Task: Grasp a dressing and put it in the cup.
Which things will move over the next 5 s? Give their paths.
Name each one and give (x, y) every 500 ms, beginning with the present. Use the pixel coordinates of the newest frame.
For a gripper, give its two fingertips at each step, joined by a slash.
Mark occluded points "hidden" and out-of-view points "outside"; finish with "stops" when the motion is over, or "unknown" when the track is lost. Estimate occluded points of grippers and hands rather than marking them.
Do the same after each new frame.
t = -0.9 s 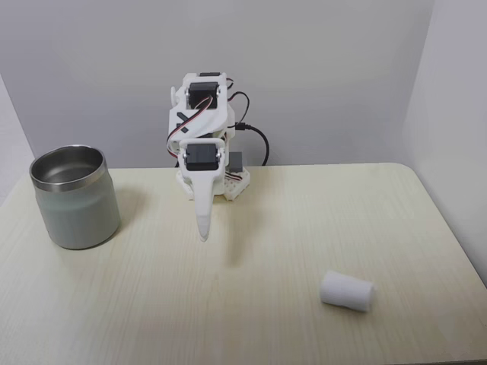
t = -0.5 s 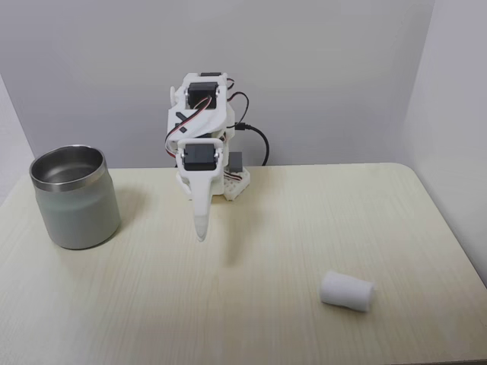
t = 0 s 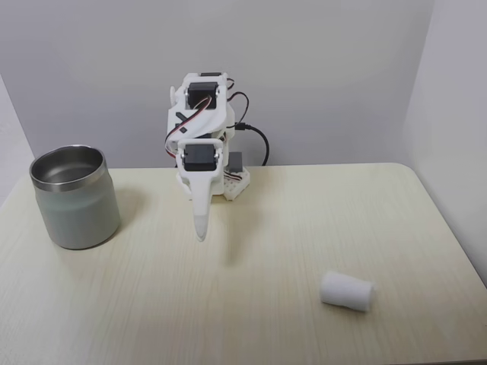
white rolled dressing: (347, 291) (347, 291) (347, 291) (347, 291) (347, 291) (347, 291) (346, 285) (341, 267) (283, 211) (129, 163) (74, 143)
white robot gripper: (201, 241)/(202, 230) (256, 210)/(252, 203) (307, 197)/(300, 191) (342, 257)/(333, 239) (358, 308)/(350, 273) (356, 329)/(354, 280) (356, 310)/(354, 278) (353, 284)/(351, 265) (298, 229)/(293, 212) (128, 181)/(137, 167) (67, 158)/(83, 148)

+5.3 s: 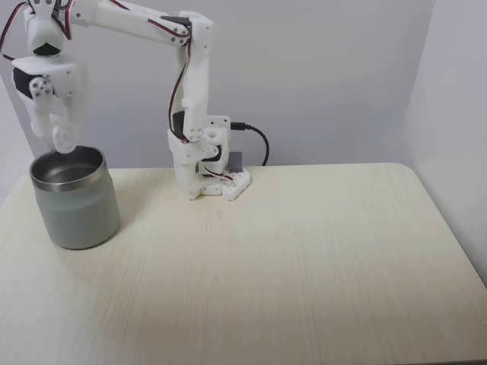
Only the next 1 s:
white robot gripper: (50, 148)/(69, 141) (11, 150)/(67, 141) (10, 151)/(67, 143)

